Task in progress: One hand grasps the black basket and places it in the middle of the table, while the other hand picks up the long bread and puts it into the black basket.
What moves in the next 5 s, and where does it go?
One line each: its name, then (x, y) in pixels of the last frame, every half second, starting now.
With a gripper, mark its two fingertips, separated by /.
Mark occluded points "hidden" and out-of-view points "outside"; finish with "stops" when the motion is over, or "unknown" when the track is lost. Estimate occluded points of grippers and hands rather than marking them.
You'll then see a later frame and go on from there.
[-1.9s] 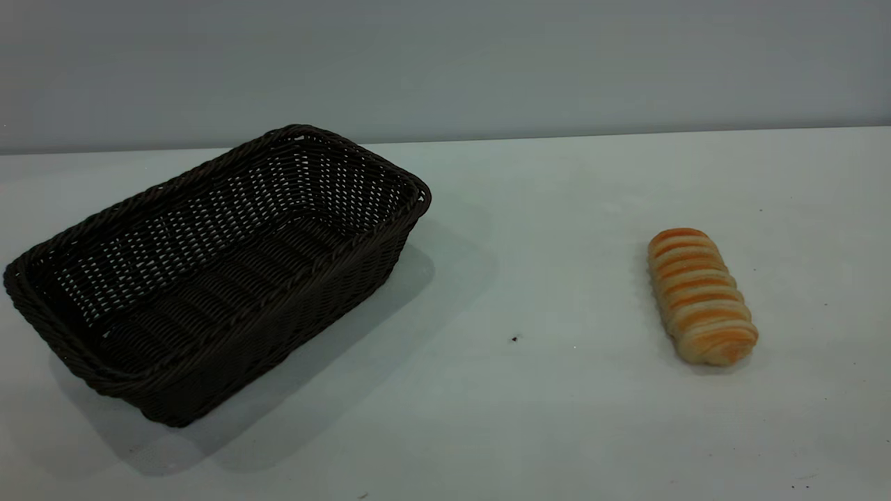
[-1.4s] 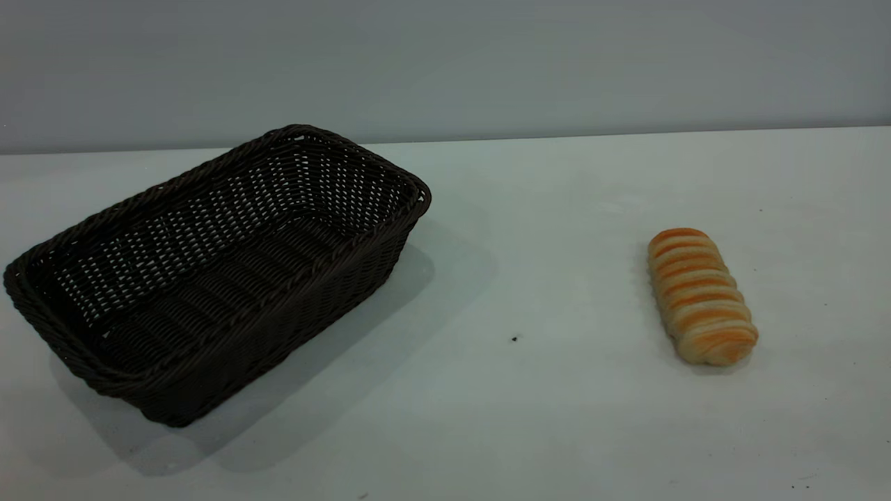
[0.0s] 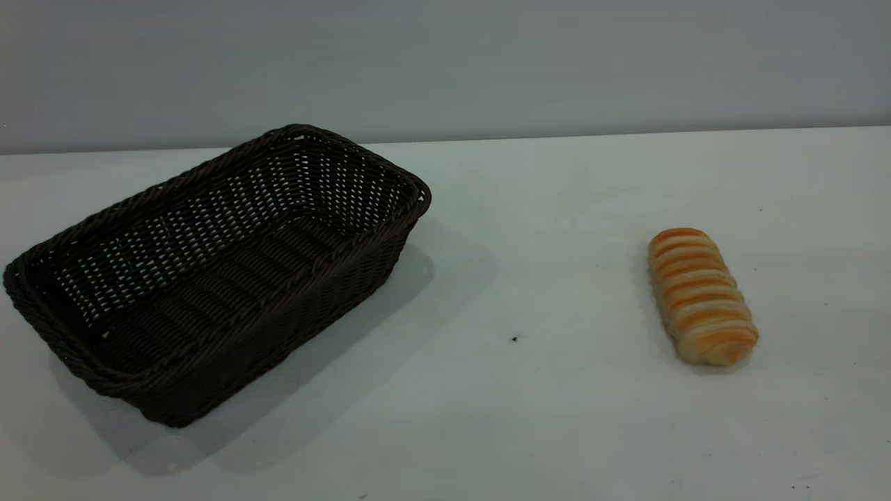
black wicker basket: (219, 273) (219, 273) (219, 273) (219, 273) (258, 243) (367, 222) (397, 243) (400, 255) stops
robot's left gripper: outside outside outside/(56, 304) (59, 388)/(117, 357) (110, 337)/(125, 327) (233, 221)/(246, 218) (263, 263)/(278, 260) (182, 212)/(241, 206) (88, 42)/(150, 36) (62, 13)/(127, 7) (56, 25)/(122, 19)
robot's right gripper: outside outside outside outside outside outside outside outside outside (777, 171)/(833, 165) (687, 287)/(731, 274)

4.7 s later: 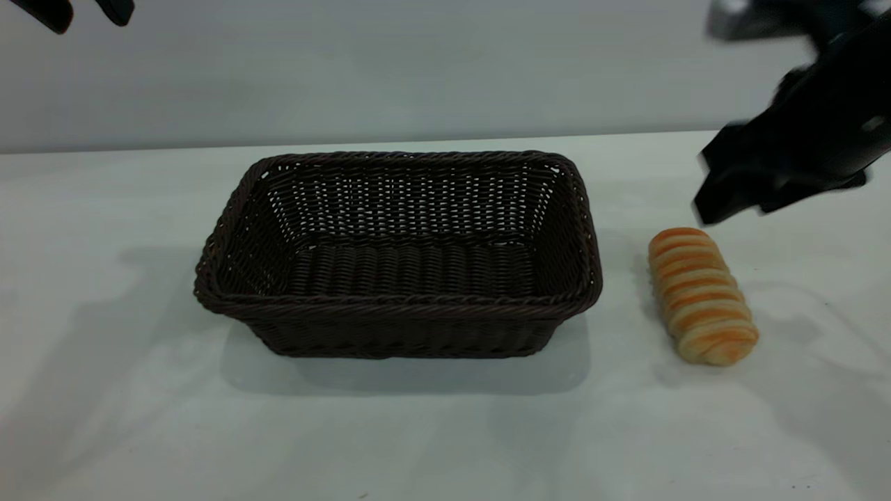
long striped bread: (702, 296) (698, 233) (607, 149) (488, 179) (487, 238) stops
robot's left gripper: (63, 15)/(127, 8) (50, 36)/(115, 30) (53, 35)/(111, 31) (53, 35)/(112, 30) outside outside outside outside outside outside outside
robot's right gripper: (710, 212)/(759, 201) (692, 295)/(714, 289) (602, 104)/(606, 103) (473, 154)/(494, 150) (573, 99)/(620, 93) outside outside outside outside outside outside

